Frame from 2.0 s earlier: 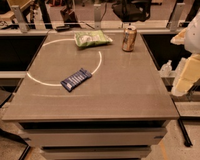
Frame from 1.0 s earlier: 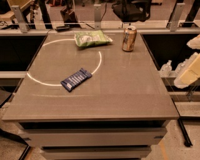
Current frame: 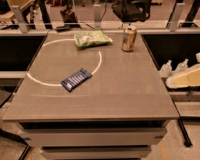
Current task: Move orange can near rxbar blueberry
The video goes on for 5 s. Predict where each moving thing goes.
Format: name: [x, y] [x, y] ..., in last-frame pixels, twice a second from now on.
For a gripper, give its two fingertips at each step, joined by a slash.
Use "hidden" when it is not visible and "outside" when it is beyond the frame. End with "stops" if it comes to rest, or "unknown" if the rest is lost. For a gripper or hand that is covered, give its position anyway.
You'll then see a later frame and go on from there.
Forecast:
robot gripper: [168, 83]/[174, 77] [156, 86]/[162, 81] [153, 82]/[160, 78] [149, 79]/[155, 75] [140, 71]/[145, 68] [132, 65]/[137, 62] [125, 59]/[130, 56] [120, 55]/[125, 52] [115, 51]/[120, 49] [111, 48]/[116, 45] [111, 46]/[116, 43]

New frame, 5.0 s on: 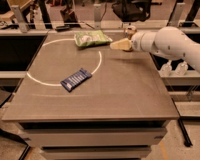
orange can: [129, 39] [130, 38] [130, 38] [131, 38] [133, 39] [134, 39] [127, 43] [123, 43] [116, 44] [108, 48] [105, 53]
robot gripper: [111, 46]/[116, 43] [115, 42]/[120, 38] [120, 37]/[125, 34] [123, 35]/[128, 31] [125, 35]/[129, 30] [126, 36]/[131, 30] [120, 38]/[124, 32] [116, 39]/[121, 31] [109, 41]/[113, 32] [101, 45]/[105, 35] [97, 52]/[102, 40]

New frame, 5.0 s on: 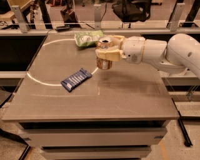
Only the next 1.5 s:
orange can: [105, 53] [99, 59] [95, 64] [92, 68]
robot gripper: [97, 52]/[102, 40] [91, 58]/[96, 46] [87, 64]/[92, 50] [84, 68]/[90, 53]

